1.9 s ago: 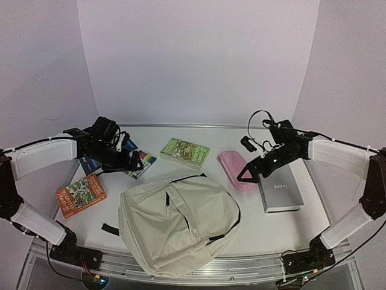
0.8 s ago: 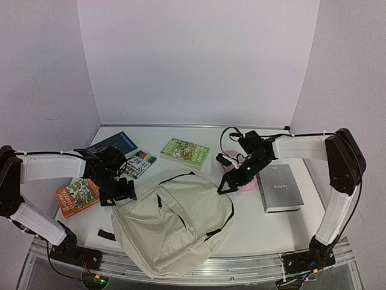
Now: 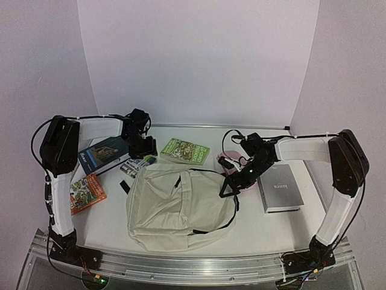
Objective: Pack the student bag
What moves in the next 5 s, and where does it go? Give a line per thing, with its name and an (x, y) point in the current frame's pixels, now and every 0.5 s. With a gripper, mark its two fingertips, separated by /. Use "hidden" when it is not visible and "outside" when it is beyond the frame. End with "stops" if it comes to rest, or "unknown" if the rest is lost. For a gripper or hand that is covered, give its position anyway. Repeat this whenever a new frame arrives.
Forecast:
cream backpack: (179, 207) (179, 207) (180, 206) (182, 202) (185, 199) (185, 199) (185, 199) (183, 197) (181, 195) stops
pack of coloured markers: (138, 164) (138, 164) (138, 163) (137, 163) (136, 162) (136, 162) (136, 162) (135, 161) (132, 160) stops
robot's left gripper: (144, 159)/(157, 155) (127, 181)/(147, 175) (139, 192)/(143, 191) (147, 184)/(149, 183) (147, 185)/(150, 184) (147, 185)/(150, 184) (147, 185)/(150, 184) (147, 185)/(149, 184) (141, 181)/(142, 181) (141, 169)/(157, 166) (142, 179)/(157, 177)
robot's right gripper: (221, 195)/(232, 189) (226, 195)/(236, 184) (225, 214)/(233, 199) (216, 193)/(223, 179) (201, 217)/(205, 206) (194, 219)/(197, 211) (193, 224)/(196, 218) (194, 213)/(194, 213) (212, 207)/(212, 207) (208, 207)/(208, 207) (208, 213)/(209, 212)

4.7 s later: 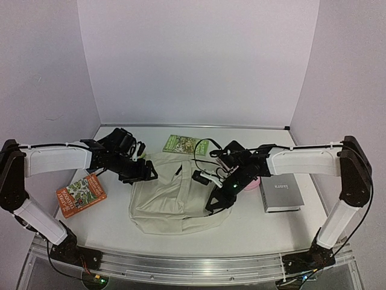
robot's left gripper: (142, 179)/(157, 177) (142, 180)/(157, 178) (142, 181)/(157, 179) (142, 180)/(157, 179) (143, 181)/(158, 180) (161, 206)/(174, 212) (160, 213)/(165, 215) (146, 200)/(153, 202) (177, 200)/(190, 213) (195, 213)/(199, 217) (186, 214)/(186, 214)
robot's right gripper: (207, 208)/(207, 207) (210, 220)/(212, 212) (211, 219)/(214, 212) (216, 213)/(218, 208) (217, 211)/(217, 211) (215, 207)/(215, 207) (224, 205)/(224, 205) (235, 200)/(235, 200) (223, 201)/(223, 201) (226, 198)/(226, 198) (241, 185)/(241, 185)

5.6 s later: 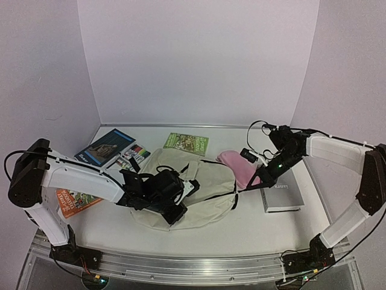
cream backpack: (183, 190) (183, 187) (182, 187) (182, 188) (181, 189) (180, 189) (180, 191) (180, 193) (179, 194) (177, 195) (175, 196)
green paperback book: (186, 144) (193, 141) stops
robot's left gripper: (182, 211)/(183, 212) (171, 200)/(175, 203) (184, 208)/(192, 221) (187, 217)/(187, 218) (173, 214)/(174, 215) (184, 202)/(195, 216) (198, 215)/(198, 215) (187, 213)/(187, 214) (174, 208)/(183, 222) (207, 209)/(210, 215) (198, 220)/(199, 220)
robot's right gripper: (249, 187)/(249, 187) (237, 195)/(237, 195) (229, 201)/(229, 201) (233, 195)/(233, 195) (245, 187)/(245, 187) (231, 195)/(231, 195) (233, 193)/(233, 193) (242, 185)/(242, 185) (232, 198)/(232, 198) (229, 199)/(229, 199) (227, 191)/(227, 191)

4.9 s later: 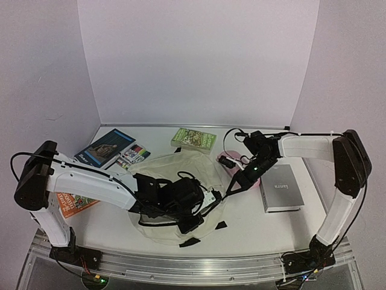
robot's left gripper: (199, 220)/(200, 221) (187, 220)/(192, 228) (200, 201)/(210, 217) (203, 195)/(214, 206) (210, 191)/(218, 198) (214, 194)/(220, 199) (220, 191)/(222, 192) (221, 193)/(221, 193) (216, 186)/(216, 186) stops
robot's right gripper: (229, 192)/(229, 192) (225, 189)/(225, 189) (221, 194)/(221, 194) (221, 193)/(221, 193) (221, 188)/(222, 188) (221, 187)/(222, 187) (221, 184)/(221, 183) (225, 184)/(230, 181) (223, 202)/(229, 202) (215, 199)/(221, 201) (215, 203)/(218, 205)

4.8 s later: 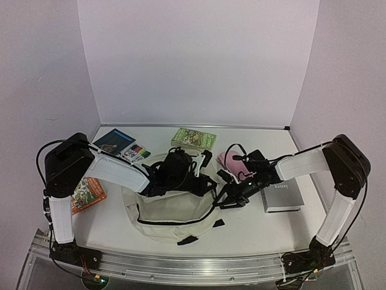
cream backpack: (171, 196) (170, 194) (171, 197) (173, 199) (173, 201) (175, 201) (179, 201) (182, 194) (183, 190) stops
robot's left gripper: (215, 185)/(215, 185) (213, 183)/(214, 183) (200, 176)/(200, 176) (199, 169)/(199, 169) (193, 164)/(197, 164) (149, 181)/(167, 178) (138, 203)/(156, 198) (153, 180)/(170, 176) (153, 167)/(172, 163) (137, 160)/(156, 152) (131, 150)/(150, 138)
robot's right gripper: (214, 204)/(221, 207) (216, 203)/(216, 203) (220, 206)/(220, 206) (222, 206)/(222, 206) (223, 206)/(223, 206) (220, 192)/(229, 193) (210, 183)/(220, 183) (216, 204)/(224, 204) (215, 185)/(225, 182) (234, 158)/(247, 153) (233, 156)/(246, 153)

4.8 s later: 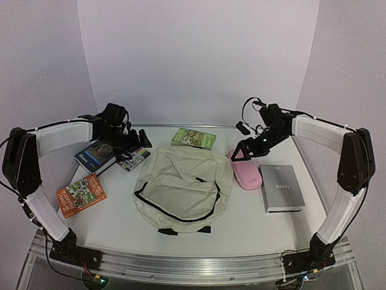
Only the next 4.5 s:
green paperback book: (194, 141) (194, 141) (194, 141) (194, 141) (194, 141) (193, 140) (191, 140) (188, 133) (185, 121) (186, 126)
robot's left gripper: (132, 157)/(151, 146) (128, 167)/(146, 155) (133, 159)/(152, 149) (146, 152)/(163, 144) (153, 133)/(166, 124) (161, 142)/(170, 134) (174, 142)/(178, 138) (174, 134)/(176, 132) (166, 106)/(167, 104) (169, 116)/(171, 113)
robot's right gripper: (232, 159)/(246, 156) (244, 171)/(257, 166) (239, 171)/(251, 169) (225, 145)/(238, 146) (212, 134)/(225, 140) (204, 141)/(216, 146) (205, 144)/(212, 147) (199, 142)/(209, 147) (203, 103)/(215, 106) (201, 127)/(208, 130)

